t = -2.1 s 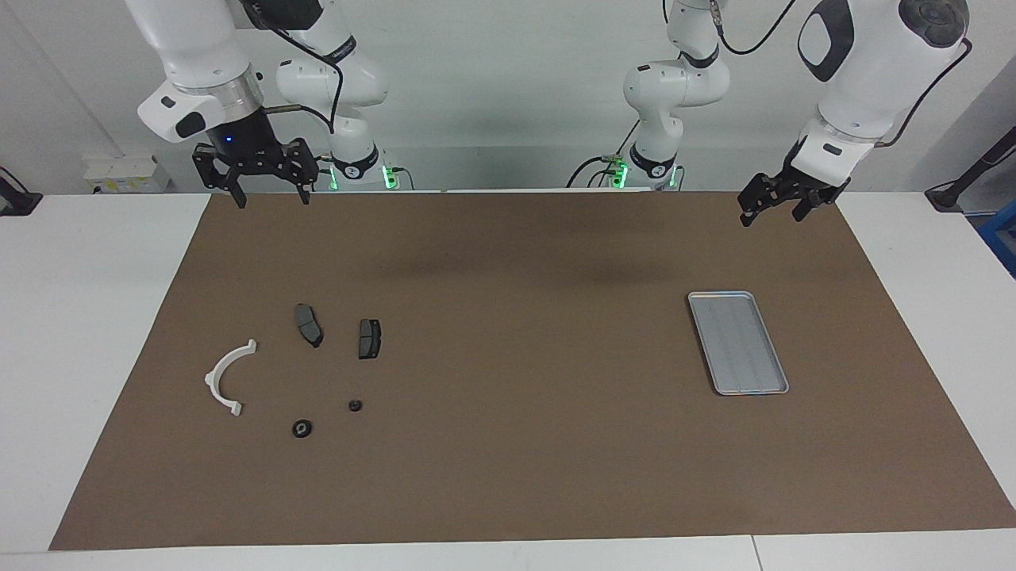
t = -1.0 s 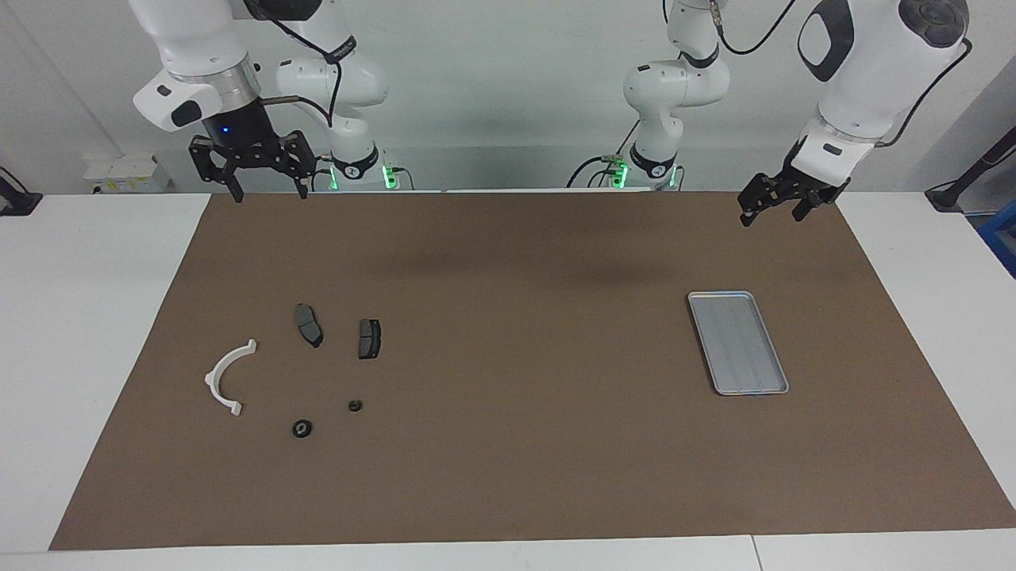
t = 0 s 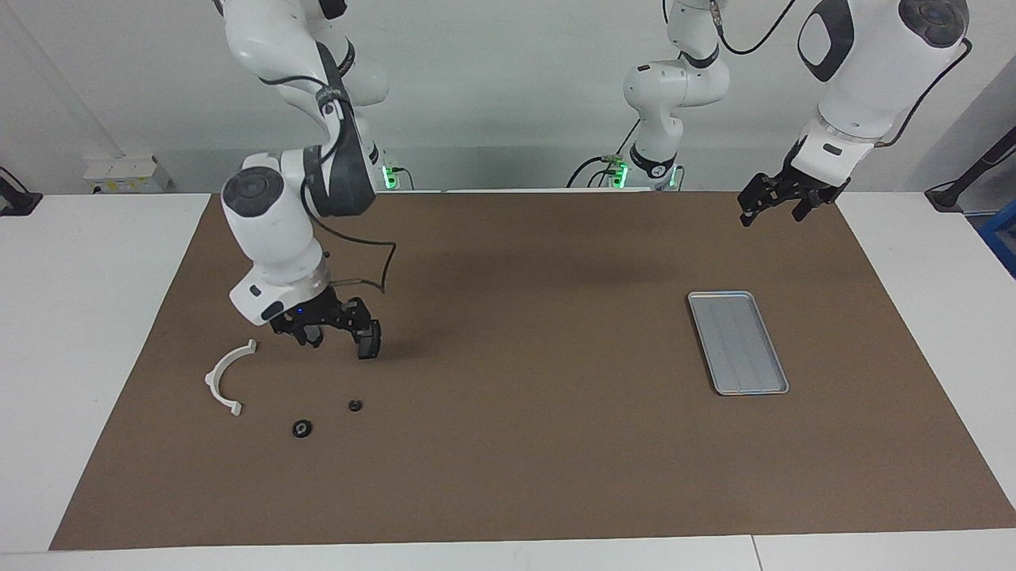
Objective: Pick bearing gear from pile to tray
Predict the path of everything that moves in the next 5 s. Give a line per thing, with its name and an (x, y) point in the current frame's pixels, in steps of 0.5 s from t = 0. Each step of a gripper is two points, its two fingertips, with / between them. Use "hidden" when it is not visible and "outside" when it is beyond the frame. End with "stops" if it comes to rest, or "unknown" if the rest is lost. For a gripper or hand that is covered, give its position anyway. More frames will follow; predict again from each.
small black bearing gear: (356, 406) (356, 406) (356, 406) (356, 406) (356, 406) (356, 406) (356, 406) (379, 370) (461, 310) (547, 300) (563, 322)
robot's right gripper: (302, 333)/(352, 331) (319, 393)/(366, 395) (329, 407)/(375, 411) (328, 405)/(373, 410) (335, 405)/(372, 409) (334, 406)/(362, 409) (340, 406)/(352, 408) (335, 386)/(347, 388) (453, 303)/(466, 306) (544, 301)/(555, 305) (555, 333)/(565, 337)

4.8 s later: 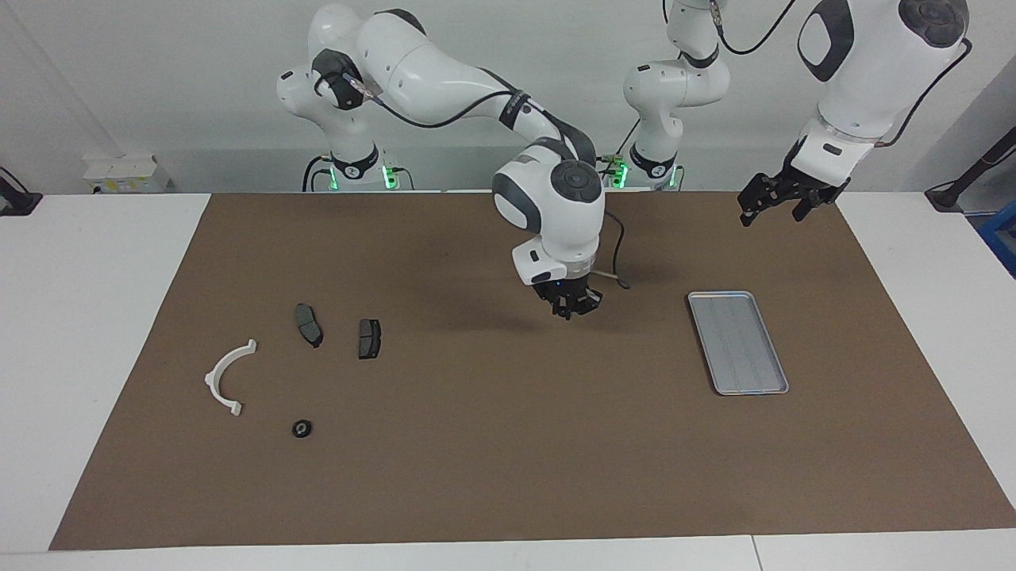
small black bearing gear: (565, 314) (559, 334) (555, 332) (554, 332) (554, 332) (554, 332) (554, 332) (554, 332) (605, 318) (675, 301) (730, 304)
robot's left gripper: (748, 222)/(795, 217) (748, 222)/(795, 217) (738, 226)/(785, 219) (626, 280)/(667, 267) (548, 328)/(583, 311) (543, 337)/(574, 320) (541, 337)/(568, 322) (551, 335)/(559, 330) (598, 323)/(608, 319) (709, 303)/(719, 301) (728, 305)/(739, 305)
robot's right gripper: (557, 325)/(568, 330) (552, 335)/(561, 339) (527, 324)/(555, 338) (388, 336)/(438, 349) (274, 382)/(325, 387) (271, 413)/(319, 417) (278, 420)/(325, 423) (281, 420)/(327, 423) (281, 423)/(324, 425) (281, 425)/(319, 427) (293, 428)/(311, 429)

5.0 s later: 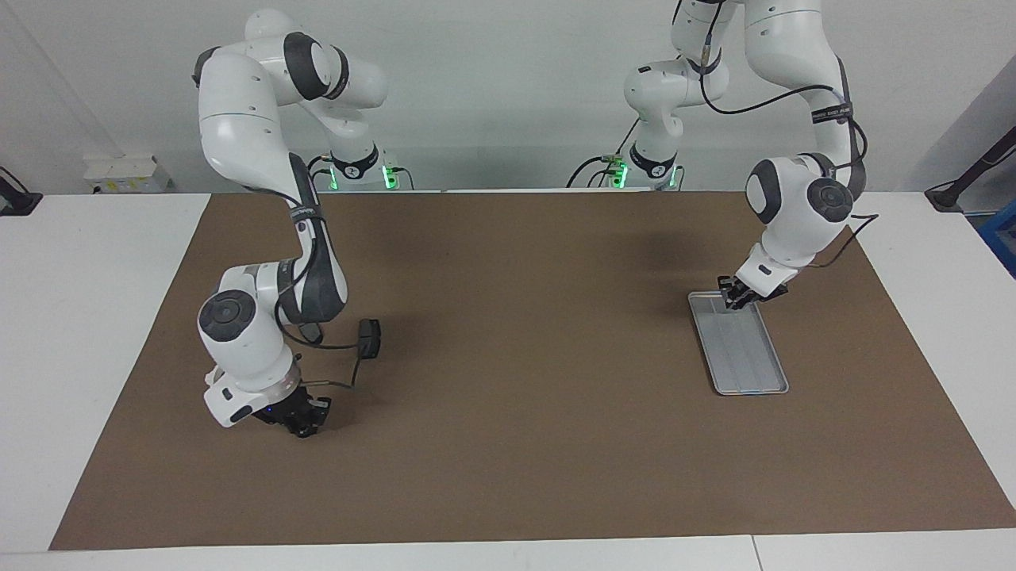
larger black bearing gear: (302, 428) (301, 411) (383, 309) (514, 305) (543, 330) stops
robot's left gripper: (728, 305)/(739, 306) (721, 311)/(731, 311) (713, 311)/(735, 312) (719, 297)/(760, 298) (711, 298)/(752, 296) (701, 300)/(741, 296) (650, 310)/(689, 300) (552, 326)/(588, 310) (530, 341)/(563, 326) stops
robot's right gripper: (293, 428)/(311, 429) (288, 413)/(306, 413) (389, 294)/(409, 296) (512, 296)/(529, 302) (538, 332)/(552, 337) (534, 336)/(551, 343) (491, 342)/(531, 362) (442, 348)/(487, 362) (355, 357)/(406, 356) (270, 321)/(325, 315) (241, 225)/(299, 220)

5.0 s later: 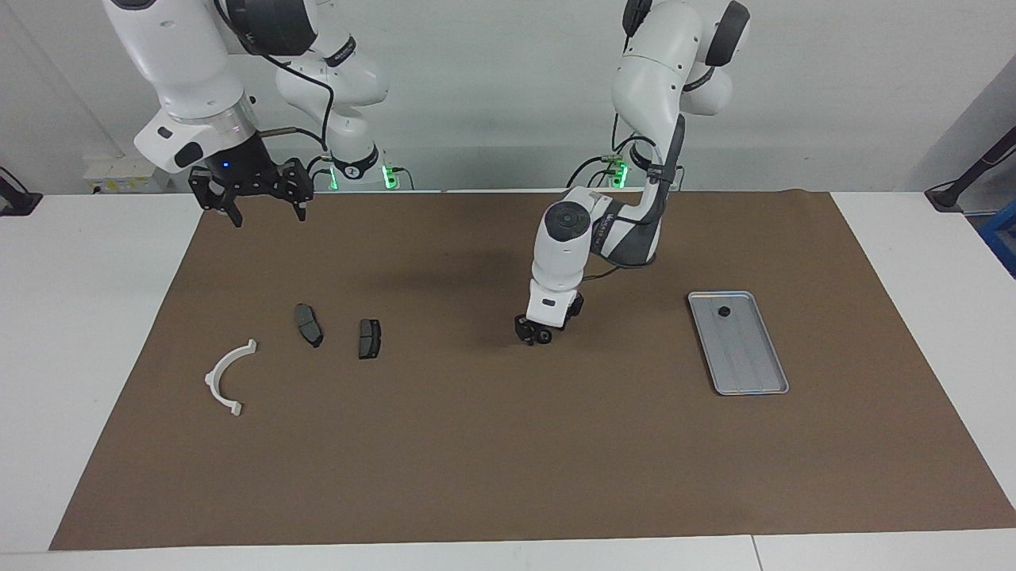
larger black bearing gear: (543, 336) (543, 336) (573, 338) (666, 338) (729, 340) (737, 344) stops
robot's left gripper: (529, 343)/(557, 329) (534, 342)/(551, 333) (573, 344)/(587, 336) (691, 343)/(707, 339) (729, 341)/(745, 339) (730, 345)/(745, 344) (728, 344)/(750, 342) (747, 280)/(791, 275) (750, 244)/(796, 240) (725, 244)/(774, 243) (737, 227)/(787, 226)

